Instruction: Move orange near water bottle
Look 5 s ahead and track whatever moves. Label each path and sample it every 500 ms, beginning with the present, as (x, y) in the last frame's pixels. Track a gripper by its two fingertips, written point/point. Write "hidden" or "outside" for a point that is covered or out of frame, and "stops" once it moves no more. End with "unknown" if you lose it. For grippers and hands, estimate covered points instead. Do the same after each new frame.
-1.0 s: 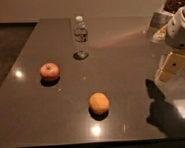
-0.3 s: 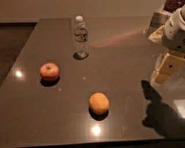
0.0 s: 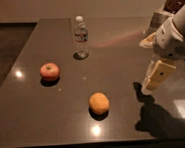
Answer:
orange: (99, 103) (99, 103) (99, 103) (99, 103) (99, 103) (99, 102) (99, 98) (98, 81) (95, 68) (98, 59) (102, 52)
robot gripper: (140, 45)/(144, 92) (128, 58)/(131, 107) (121, 71)/(121, 119) (108, 76)/(110, 126) (98, 82)/(100, 125) (93, 87)/(95, 118) (93, 87)/(94, 109) (92, 72)/(91, 91) (91, 59)/(88, 74) (93, 52)/(90, 64) (98, 46)/(95, 55)

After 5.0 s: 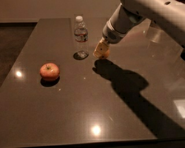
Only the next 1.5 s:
orange: (102, 52) (102, 51) (98, 52) (98, 53)
robot gripper: (98, 46)/(95, 55) (97, 45)/(94, 54) (94, 46)/(91, 55) (96, 45)/(88, 60)

